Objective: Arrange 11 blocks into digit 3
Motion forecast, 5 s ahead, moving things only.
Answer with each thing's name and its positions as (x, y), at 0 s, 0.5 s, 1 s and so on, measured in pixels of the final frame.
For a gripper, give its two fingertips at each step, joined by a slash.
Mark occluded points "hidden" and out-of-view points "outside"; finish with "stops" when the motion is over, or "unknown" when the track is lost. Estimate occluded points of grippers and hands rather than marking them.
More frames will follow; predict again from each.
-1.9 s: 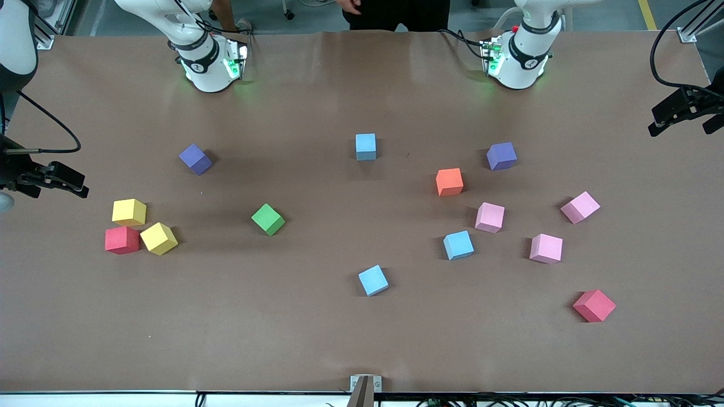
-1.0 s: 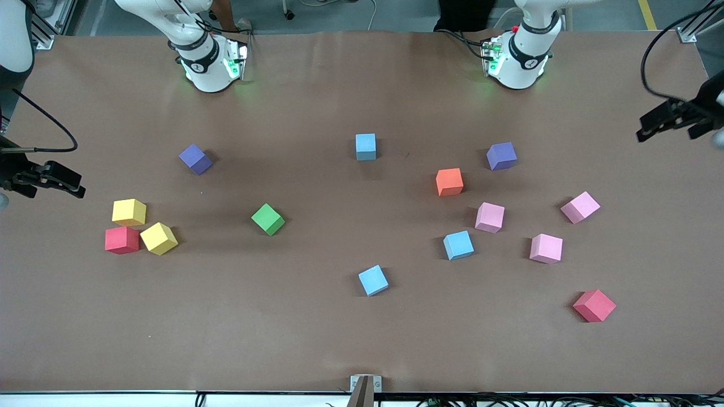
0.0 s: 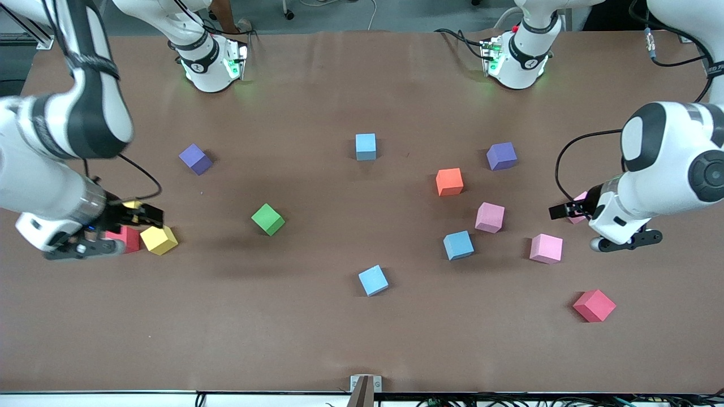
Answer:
pink block: (490, 217) (490, 217) (490, 217) (490, 217) (490, 217) (500, 220) (516, 217) (502, 206) (485, 199) (461, 195) (437, 180)
robot's left gripper: (553, 215)/(588, 208) (529, 227)/(561, 220) (495, 224)/(526, 220) (480, 218)/(511, 217) (478, 219)/(505, 218) (485, 222)/(497, 220) (514, 218)/(525, 213) (515, 206)/(521, 195) (486, 206)/(487, 195) (466, 201)/(465, 192) (442, 184)/(440, 175)
robot's right gripper: (121, 229)/(160, 224) (176, 231)/(212, 228) (202, 217)/(234, 228) (219, 209)/(244, 229) (236, 213)/(259, 234) (242, 214)/(264, 234) (248, 212)/(269, 232) (250, 210)/(271, 230) (252, 210)/(273, 229) (262, 208)/(280, 225) (265, 211)/(277, 223)

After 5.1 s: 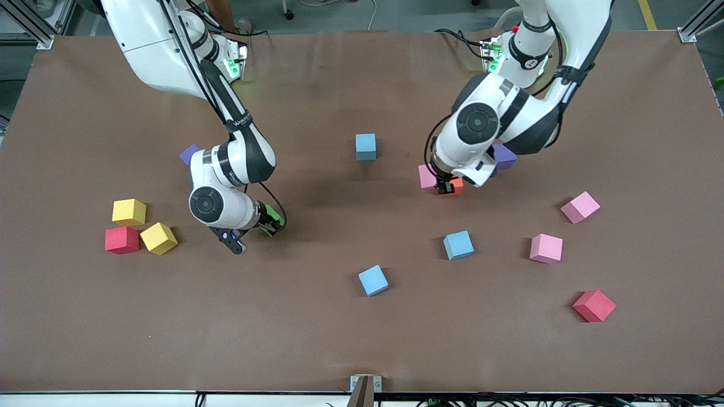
green block: (268, 219) (269, 220) (250, 219) (245, 213) (240, 198) (256, 190) (273, 176) (292, 172) (302, 172) (320, 167) (328, 161)
pink block: (431, 176) (407, 167) (398, 159) (396, 154) (395, 149) (391, 147) stops
robot's left gripper: (435, 180)/(434, 171) (411, 171)/(410, 163) (401, 164)/(400, 156) (399, 157)/(398, 149) (398, 152)/(397, 145) (392, 149)/(392, 142) stops
robot's right gripper: (265, 211)/(277, 223) (264, 213)/(277, 224) (241, 210)/(254, 223) (241, 205)/(251, 220) (236, 187)/(245, 204) (253, 180)/(259, 197) (277, 164)/(279, 181) (293, 163)/(294, 180) (306, 162)/(304, 178) (324, 157)/(321, 173) (331, 151)/(329, 167)

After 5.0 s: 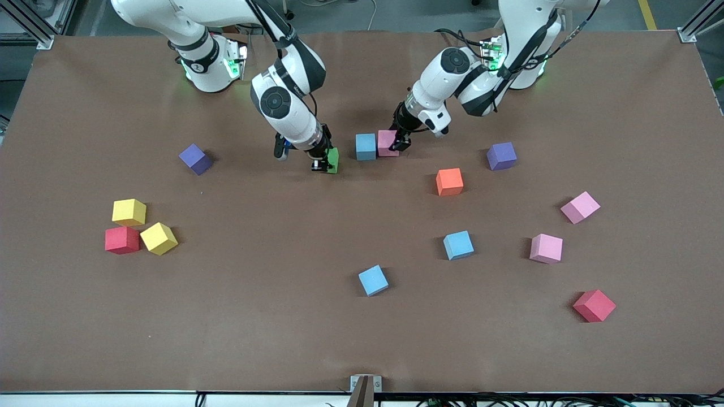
green block: (328, 161) (335, 155) (338, 151) (340, 149) (341, 148) (345, 146) stops
robot's left gripper: (390, 145)/(390, 139) (390, 146)/(389, 139) (389, 147)/(388, 140) (393, 157)/(392, 137) (396, 164)/(397, 139) (392, 158)/(395, 134) (392, 154)/(394, 130) (392, 153)/(394, 128) (391, 150)/(393, 125) (392, 154)/(394, 128) (399, 166)/(401, 139)
robot's right gripper: (331, 151)/(329, 166) (339, 145)/(336, 160) (341, 140)/(339, 156) (343, 139)/(342, 154) (344, 139)/(343, 155) (347, 136)/(346, 152) (348, 135)/(347, 150) (349, 136)/(349, 151) (350, 136)/(350, 152) (348, 131)/(347, 157) (346, 127)/(345, 155)

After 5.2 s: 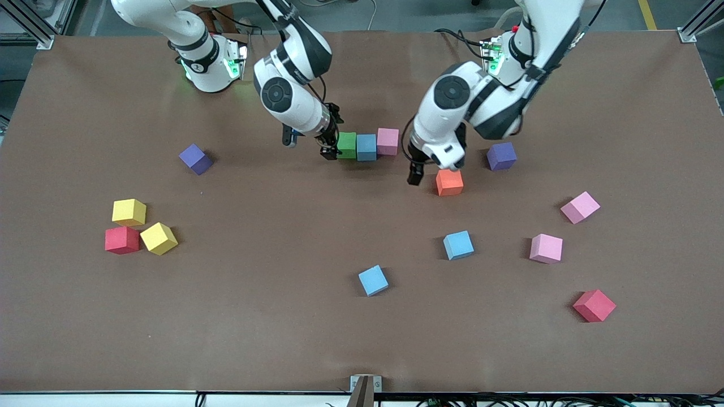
robot's left gripper: (410, 180)/(412, 152) (464, 219)/(473, 190) (506, 234)/(522, 206) (541, 238)/(567, 215) (573, 217)/(610, 207) (566, 210)/(601, 208) (544, 243)/(576, 244) (537, 250)/(569, 251) (533, 248)/(557, 249) (540, 252)/(551, 251) (547, 257)/(557, 256)
robot's right gripper: (341, 123)/(340, 152) (289, 144)/(297, 174) (222, 188)/(237, 214) (180, 216)/(202, 231) (162, 223)/(193, 225) (146, 230)/(176, 220) (136, 244)/(166, 228) (139, 250)/(167, 233) (140, 248)/(167, 231) (142, 247)/(169, 230) (150, 245)/(166, 235)

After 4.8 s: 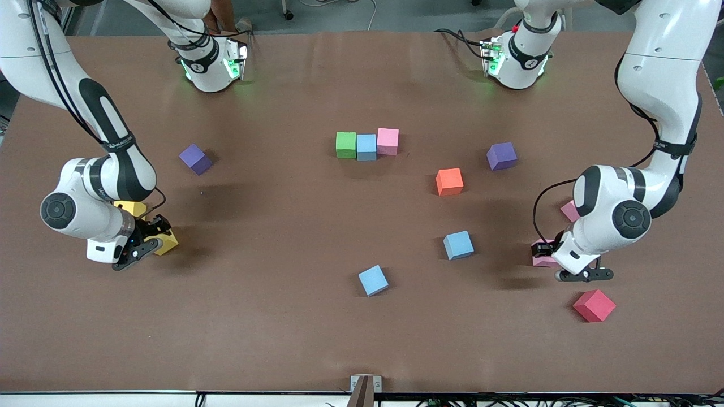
pink block: (547, 253) (561, 256) (555, 256) (547, 257) (535, 256) (521, 259) stops
yellow block: (159, 239) (160, 240) (208, 237) (282, 210) (324, 182) (339, 172) (343, 170) stops
robot's left gripper: (542, 254)/(552, 254) (559, 258)/(569, 256) (556, 259)/(565, 255) (547, 262)/(555, 255) (542, 263)/(548, 256) (518, 265)/(524, 258) stops
robot's right gripper: (148, 245)/(168, 233) (150, 246)/(165, 237) (198, 245)/(214, 238) (286, 203)/(303, 200) (330, 172)/(347, 170) (329, 171)/(345, 170) (335, 168)/(350, 167) stops

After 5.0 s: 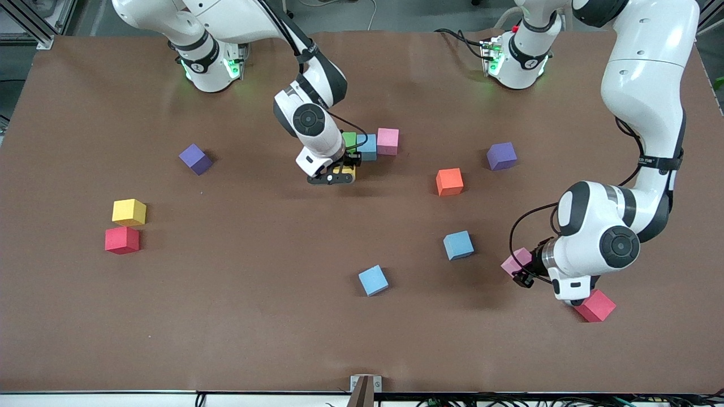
robot's right gripper: (336, 167)/(352, 167) (336, 167)/(352, 167) (336, 167)/(352, 166) (336, 167)/(352, 166) (328, 166)/(355, 166) (321, 181)/(350, 182) (234, 216)/(263, 229) (141, 233)/(169, 243) (97, 232)/(131, 234) (98, 238)/(129, 233) (95, 245)/(126, 236)

